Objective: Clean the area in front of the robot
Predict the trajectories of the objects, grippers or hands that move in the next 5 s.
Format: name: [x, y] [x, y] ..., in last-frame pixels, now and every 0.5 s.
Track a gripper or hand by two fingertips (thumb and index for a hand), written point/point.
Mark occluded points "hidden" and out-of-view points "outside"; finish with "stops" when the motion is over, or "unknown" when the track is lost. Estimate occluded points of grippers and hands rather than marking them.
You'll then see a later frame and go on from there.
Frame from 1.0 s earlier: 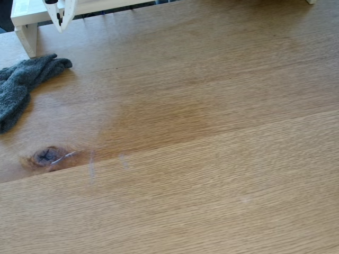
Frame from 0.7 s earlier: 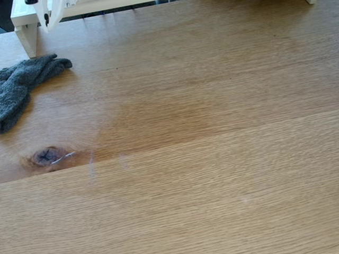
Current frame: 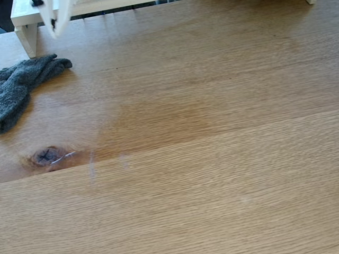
dark grey cloth: [24, 86] [24, 86] [24, 86] [63, 93] [102, 101] [133, 112] [116, 141] [81, 151] [64, 141] [69, 143] [74, 145]
white robot gripper: [55, 39]/[58, 36] [0, 87]/[8, 83] [0, 108]/[14, 102] [46, 107]/[60, 100] [93, 105]/[106, 98] [131, 112]/[144, 104] [112, 151]/[125, 145] [61, 167]/[74, 165] [35, 159]/[48, 156] [40, 162]/[53, 160] [46, 165]/[58, 164]
human hand: outside outside [190, 6]/[201, 18] outside outside outside outside [310, 22]/[325, 31] [308, 7]/[318, 15] [289, 17]/[299, 27] [270, 26]/[281, 38]

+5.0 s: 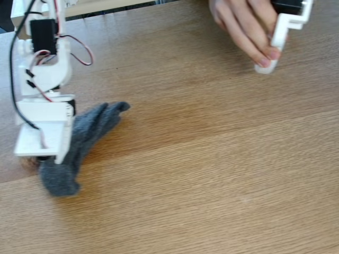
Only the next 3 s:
dark grey cloth: [74, 145] [38, 132] [24, 105] [14, 79] stops
white robot gripper: [46, 165]/[58, 164] [8, 147]/[15, 146] [0, 112]/[3, 110] [0, 87]/[0, 85] outside outside [65, 52]/[68, 53]
human hand: [270, 26]/[281, 38] [248, 4]/[259, 9] outside outside outside outside outside

